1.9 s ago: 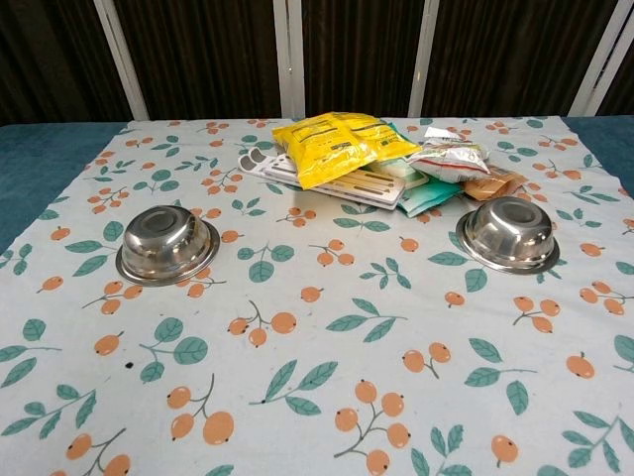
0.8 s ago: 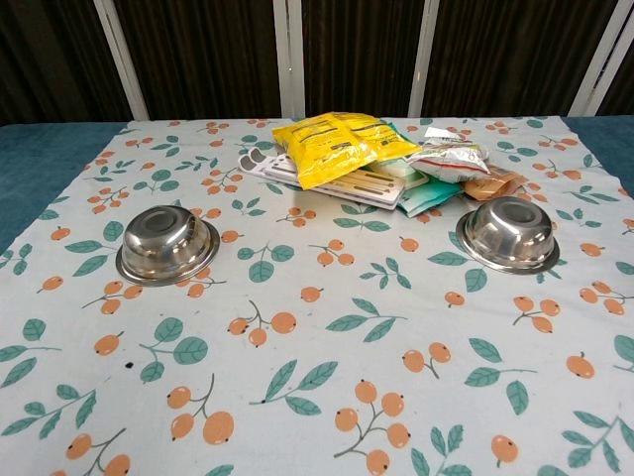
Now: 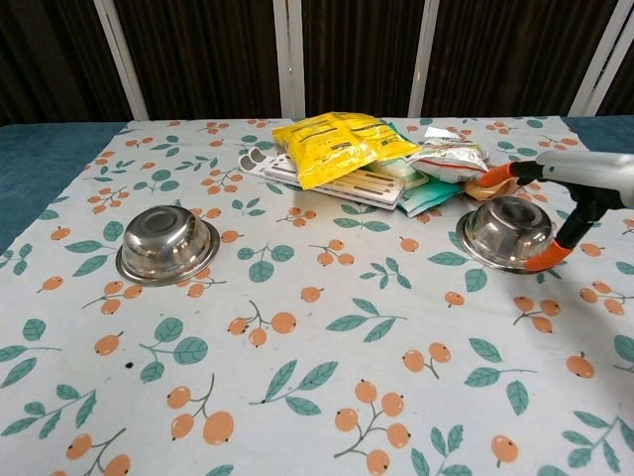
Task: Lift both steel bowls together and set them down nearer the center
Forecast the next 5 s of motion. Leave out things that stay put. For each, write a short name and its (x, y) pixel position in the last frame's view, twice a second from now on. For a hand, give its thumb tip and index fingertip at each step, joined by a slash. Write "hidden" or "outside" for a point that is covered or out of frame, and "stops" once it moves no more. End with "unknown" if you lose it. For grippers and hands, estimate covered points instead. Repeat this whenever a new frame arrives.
steel bowl: (508, 235) (508, 235) (507, 236) (504, 239) (502, 239) (519, 216) (589, 150) (632, 91) (632, 72) (632, 82) (632, 83)
left robot hand: outside outside outside outside outside outside (27, 208)/(69, 127) (163, 257)/(201, 175) (187, 275)/(223, 193) (161, 280)/(202, 201) (163, 286)/(203, 215)
right robot hand: (526, 267)/(480, 182) (515, 260)/(475, 183) (521, 266)/(477, 192) (517, 271)/(475, 202) (510, 271)/(471, 205) (529, 250)/(487, 180) (594, 200)/(547, 123) outside outside outside outside

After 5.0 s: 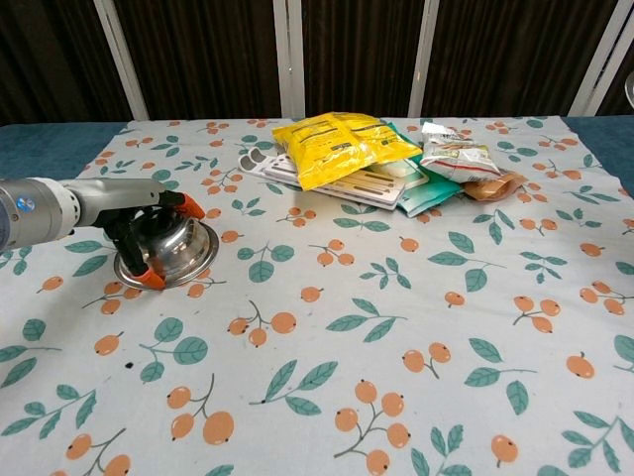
steel bowl: (165, 249) (160, 234) (162, 186) (167, 82) (200, 35) (230, 34) (271, 48) (302, 60) (305, 61) (289, 56) (311, 67)
steel bowl: (632, 83) (632, 84) (632, 83) (575, 52) (501, 31) (453, 28) (423, 37) (399, 45) (392, 49) (400, 48) (393, 52)
left robot hand: (163, 286)/(203, 215) (161, 266)/(193, 203) (164, 213)/(185, 149) (181, 90)/(163, 35) (221, 36)/(197, 0) (255, 49)/(229, 0) (293, 71)/(267, 0) (323, 88)/(296, 0) (326, 91)/(299, 0) (310, 87)/(282, 0) (332, 101)/(297, 1)
right robot hand: outside outside outside (575, 81)/(564, 10) (494, 33)/(506, 0) (453, 16)/(464, 0) (419, 29)/(434, 0) (391, 37)/(410, 0) (383, 39)/(404, 0) (397, 37)/(413, 0) (389, 42)/(406, 0)

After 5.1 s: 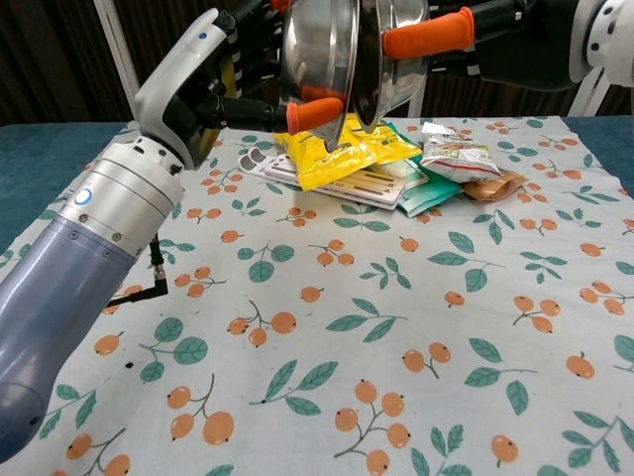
steel bowl: (320, 71) (339, 67) (341, 58) (325, 51) (320, 48) (279, 61) (209, 149) (203, 197) (220, 219) (234, 239) (236, 247)
steel bowl: (389, 54) (390, 52) (391, 54) (407, 53) (419, 50) (482, 56) (506, 137) (484, 202) (465, 228) (461, 241) (460, 248)
left robot hand: (342, 106)/(305, 2) (363, 103)/(322, 0) (372, 94)/(323, 0) (355, 87)/(310, 0) (350, 87)/(306, 0) (292, 110)/(273, 2) (224, 179)/(218, 100) (222, 218)/(214, 154) (240, 237)/(230, 176) (255, 254)/(252, 186) (240, 227)/(244, 146)
right robot hand: (384, 44)/(402, 0) (381, 42)/(402, 0) (381, 46)/(403, 0) (404, 40)/(418, 0) (419, 39)/(429, 0) (488, 78)/(485, 0) (521, 173)/(475, 94) (507, 237)/(448, 164) (488, 262)/(430, 193) (483, 272)/(424, 205) (488, 262)/(430, 186)

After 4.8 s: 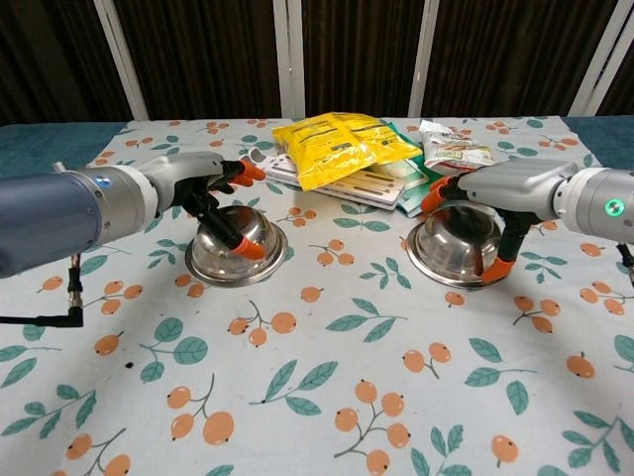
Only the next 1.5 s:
left robot hand: (263, 254)/(265, 177) (206, 186)/(214, 100) outside outside
right robot hand: (482, 278)/(422, 208) (497, 239)/(443, 154) (632, 89)/(628, 13) outside

